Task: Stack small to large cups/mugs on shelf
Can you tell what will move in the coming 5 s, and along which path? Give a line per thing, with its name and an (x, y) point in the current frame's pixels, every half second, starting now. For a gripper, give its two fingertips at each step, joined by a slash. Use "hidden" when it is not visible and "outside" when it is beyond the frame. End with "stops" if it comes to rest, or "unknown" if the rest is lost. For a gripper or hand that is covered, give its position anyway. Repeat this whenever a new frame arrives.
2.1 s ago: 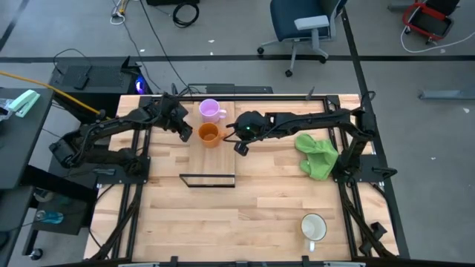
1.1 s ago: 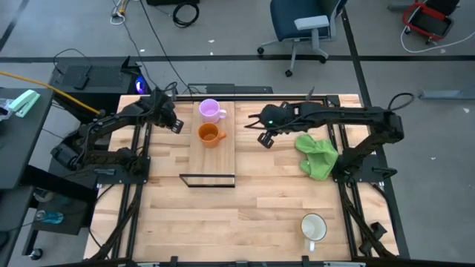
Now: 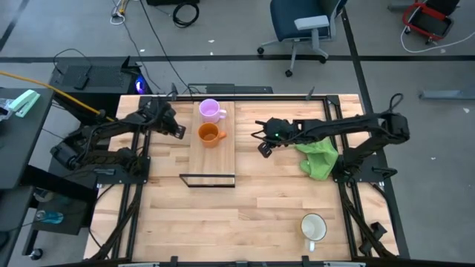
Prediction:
wooden shelf with black handles: (212, 140) (212, 140) (212, 140) (212, 140) (212, 140) (213, 141) (213, 143) (216, 146) (218, 150) (220, 154) (223, 158)
purple cup: (211, 111) (211, 111) (211, 111) (211, 111) (211, 111) (211, 112) (213, 113) (215, 116) (217, 120) (220, 124) (222, 127)
orange mug: (210, 135) (210, 135) (210, 135) (210, 135) (210, 135) (211, 135) (212, 138) (215, 141) (216, 145) (219, 149) (221, 153)
robot's left gripper: (179, 129)/(180, 129) (183, 131)/(183, 131) (186, 132)/(187, 133) (189, 135)/(190, 135) (191, 135)/(192, 135) (192, 137)/(193, 137) (194, 138)/(194, 139) (196, 142)/(196, 142) (198, 146)/(198, 146) (200, 150)/(200, 150) (202, 153)/(202, 154)
robot's right gripper: (262, 140)/(262, 139) (247, 140)/(247, 140) (239, 141)/(239, 140) (238, 143)/(238, 143) (236, 143)/(236, 143) (235, 145)/(235, 145) (236, 149)/(236, 149) (239, 151)/(239, 151) (241, 155)/(241, 155) (243, 158)/(243, 158) (245, 162)/(245, 162)

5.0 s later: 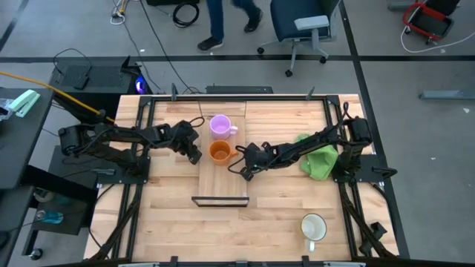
robot's left gripper: (202, 153)/(202, 154) (204, 155)/(204, 155) (205, 157)/(205, 157) (205, 157)/(205, 158) (203, 151)/(204, 152) (196, 140)/(196, 140) (190, 136)/(190, 136) stops
robot's right gripper: (245, 162)/(245, 162) (249, 160)/(249, 160) (252, 159)/(252, 159) (253, 159)/(253, 159) (254, 156)/(254, 156) (264, 150)/(264, 150) (286, 158)/(286, 158) (305, 181)/(306, 181) (321, 221)/(322, 221) (326, 224)/(327, 224) (331, 222)/(332, 222)

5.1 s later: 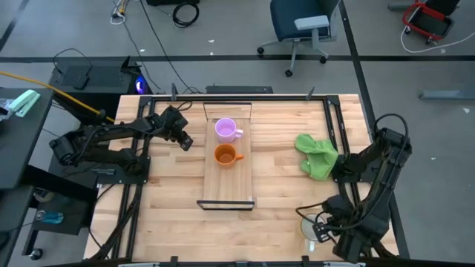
large white mug: (313, 228) (313, 228) (313, 228) (313, 228) (313, 228) (311, 228) (310, 223) (309, 209) (302, 186) (285, 162) (268, 165)
robot's right gripper: (333, 226)/(334, 226) (326, 224)/(330, 223) (326, 223)/(331, 221) (324, 226)/(329, 224) (322, 228)/(327, 226) (322, 226)/(325, 226) (319, 220)/(319, 220) (321, 205)/(321, 204) (313, 177)/(314, 177) (289, 147)/(289, 146) (261, 141)/(261, 141)

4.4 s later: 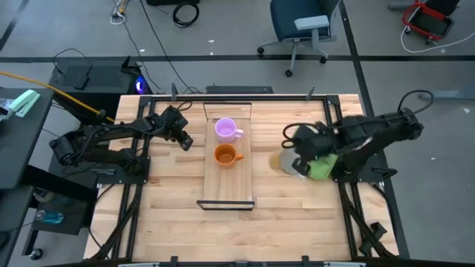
large white mug: (288, 162) (272, 165) (255, 168) (247, 173) (243, 179) (240, 182) stops
robot's right gripper: (296, 152)/(296, 152) (266, 138)/(266, 137) (251, 154)/(250, 153) (245, 163)/(245, 162) (239, 169)/(239, 169) (236, 172)/(235, 171) (236, 172)/(236, 172) (236, 171)/(236, 170) (236, 172)/(236, 170) stops

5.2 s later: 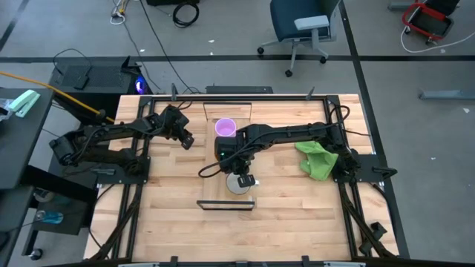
robot's left gripper: (192, 134)/(192, 135) (192, 134)/(192, 135) (192, 134)/(192, 135) (192, 134)/(192, 135) (192, 134)/(192, 135) (193, 141)/(193, 141) (194, 141)/(194, 141) (194, 141)/(194, 141) (194, 140)/(194, 140) (195, 136)/(195, 136) (192, 163)/(192, 163)
robot's right gripper: (235, 175)/(234, 173) (234, 175)/(233, 172) (235, 169)/(234, 164) (270, 146)/(271, 142) (286, 174)/(287, 173) (268, 183)/(268, 183) (258, 185)/(258, 185) (251, 183)/(251, 183) (250, 175)/(250, 175) (253, 178)/(253, 178) (254, 181)/(254, 181)

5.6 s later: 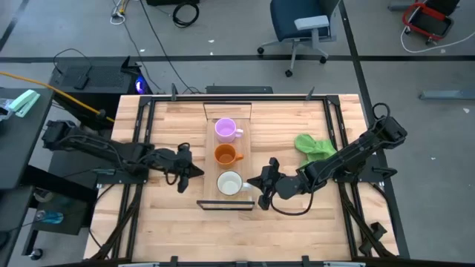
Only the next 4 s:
robot's left gripper: (203, 173)/(203, 174) (209, 176)/(209, 177) (212, 178)/(212, 179) (212, 180)/(212, 180) (211, 183)/(211, 183) (211, 184)/(211, 185) (210, 184)/(210, 184) (210, 182)/(210, 183) (210, 179)/(210, 180)
robot's right gripper: (248, 180)/(248, 180) (244, 183)/(244, 183) (241, 180)/(241, 180) (240, 179)/(240, 179) stops

